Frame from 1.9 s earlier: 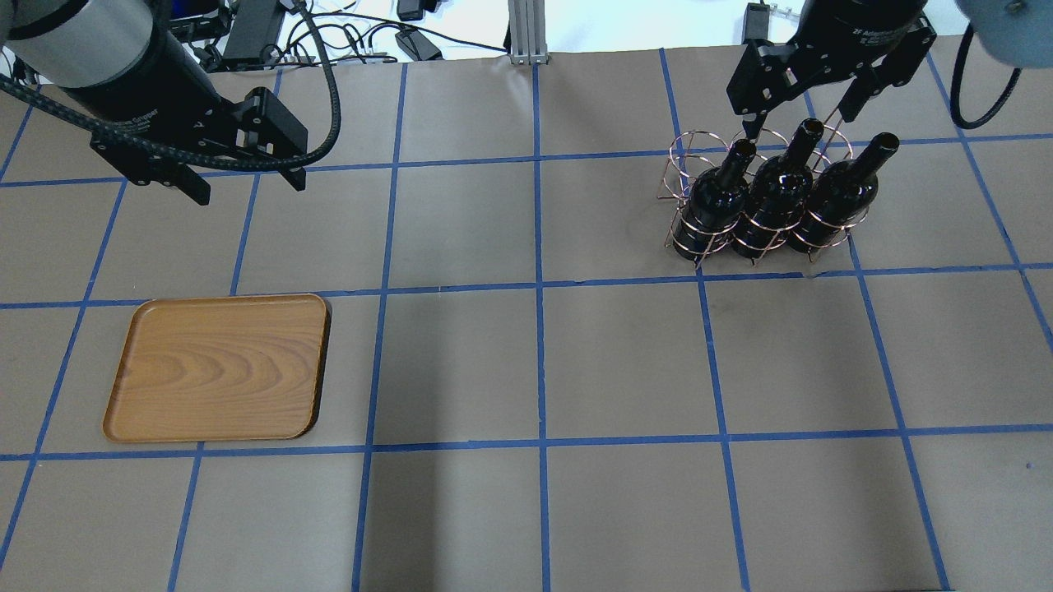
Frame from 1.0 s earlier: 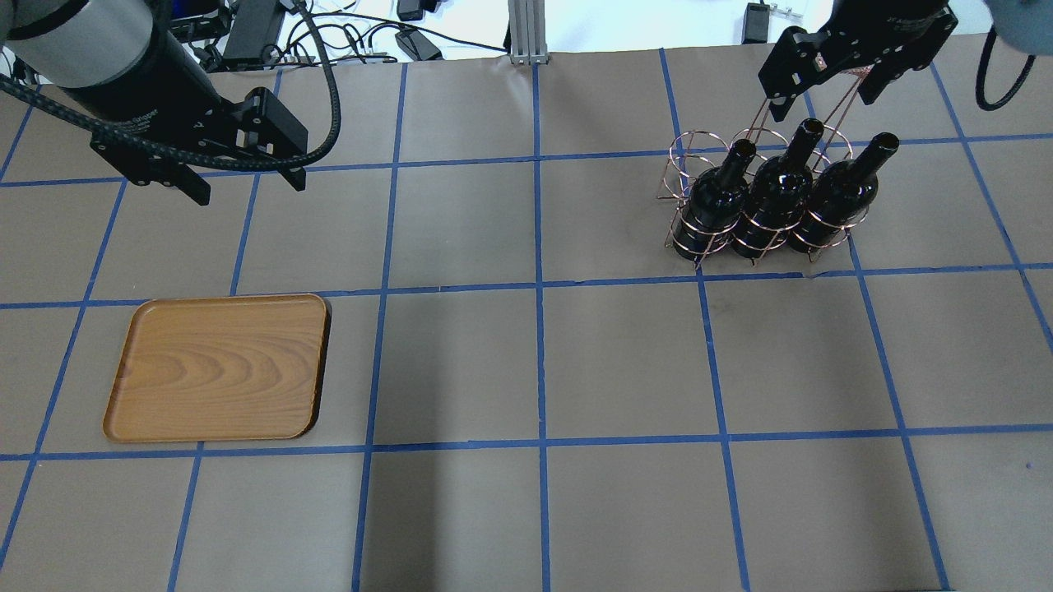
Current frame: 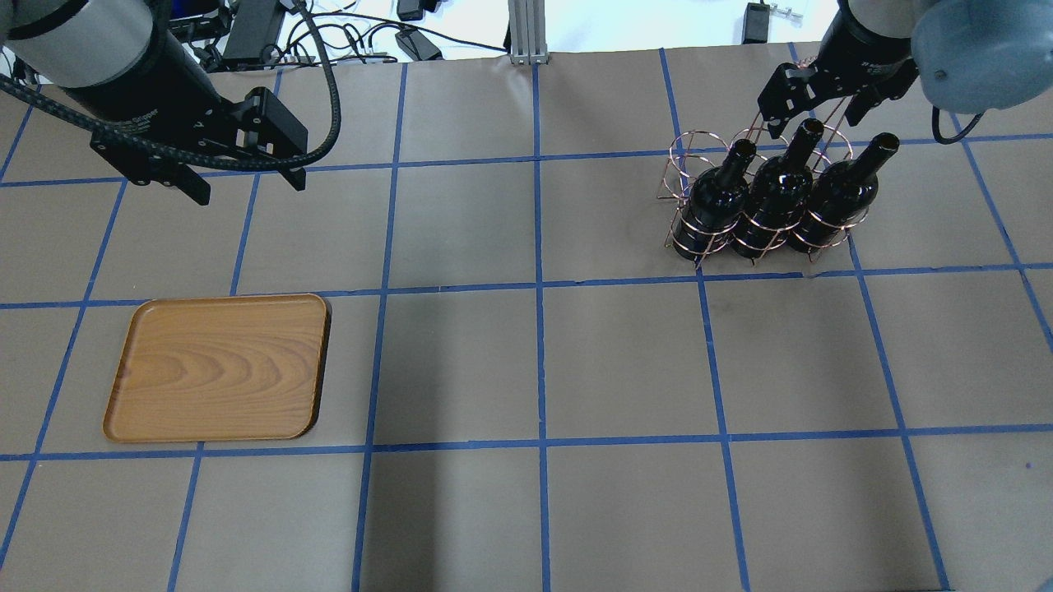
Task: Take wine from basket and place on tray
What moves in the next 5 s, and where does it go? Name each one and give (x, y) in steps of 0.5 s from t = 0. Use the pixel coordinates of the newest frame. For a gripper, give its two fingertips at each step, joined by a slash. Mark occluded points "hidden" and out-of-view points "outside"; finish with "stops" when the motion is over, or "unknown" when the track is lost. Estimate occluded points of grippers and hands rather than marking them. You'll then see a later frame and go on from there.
dark wine bottle: (777, 194) (777, 194) (777, 194) (777, 194) (777, 194) (778, 193) (791, 181) (808, 165) (784, 169) (627, 235) (541, 265)
robot's right gripper: (777, 129)/(849, 118) (774, 133)/(839, 123) (778, 136)/(833, 127) (781, 140)/(827, 133) (785, 142)/(822, 136) (789, 144)/(816, 139) (800, 134)/(826, 130) (843, 85)/(874, 81) (817, 92)/(853, 90) (619, 176)/(653, 177) (512, 223)/(540, 225)

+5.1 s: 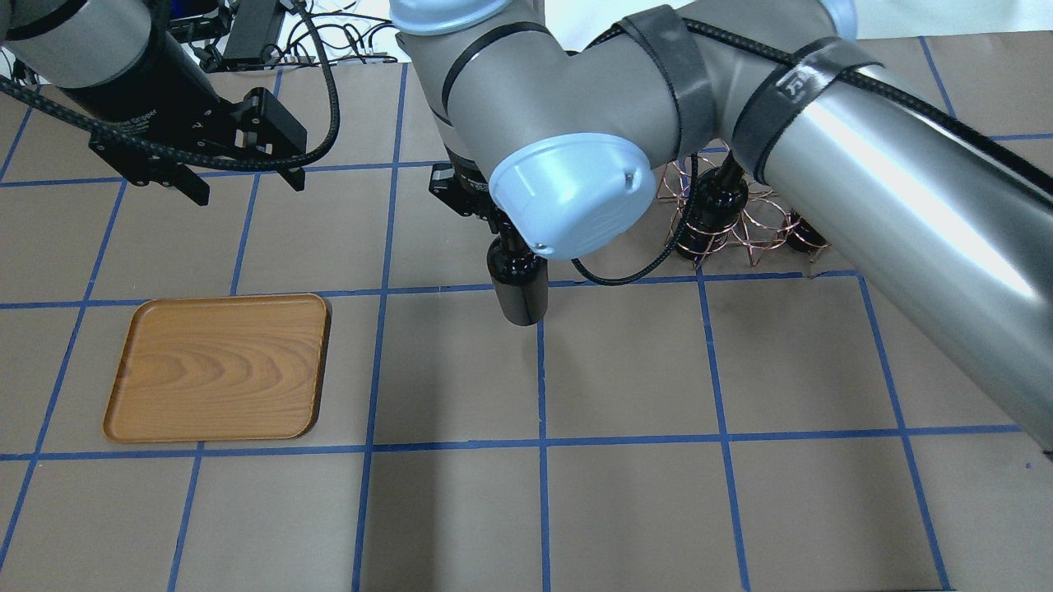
dark wine bottle: (517, 273) (514, 283) (512, 289) (512, 289) (512, 289) (512, 289) (512, 289) (512, 289) (508, 289) (490, 289) (472, 288)
robot's left gripper: (208, 200)/(297, 185) (207, 200)/(296, 185) (208, 200)/(297, 185) (207, 200)/(297, 186) (210, 201)/(299, 186) (255, 202)/(342, 181) (378, 214)/(461, 194) (445, 225)/(520, 208) (476, 257)/(544, 248) (492, 266)/(517, 263) (424, 269)/(450, 268)
robot's right gripper: (503, 225)/(530, 228) (495, 235)/(521, 237) (487, 235)/(529, 238) (506, 191)/(584, 190) (706, 123)/(794, 112) (737, 147)/(827, 137) stops

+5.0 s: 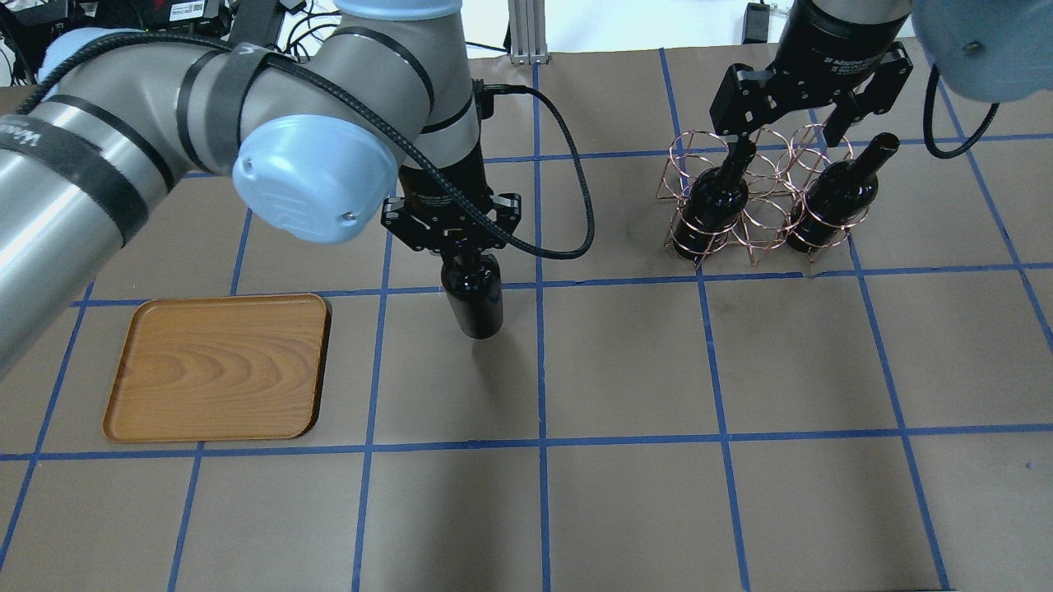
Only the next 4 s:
dark wine bottle: (472, 288) (322, 303) (187, 331) (155, 341) (157, 342) (171, 349) stops
robot's left gripper: (424, 269)/(450, 268) (275, 274)/(302, 274) (95, 324)/(121, 324) (70, 333)/(95, 333) (75, 332)/(101, 331) (42, 323)/(115, 319) (93, 269)/(180, 257) (214, 241)/(306, 225) (241, 236)/(334, 223)

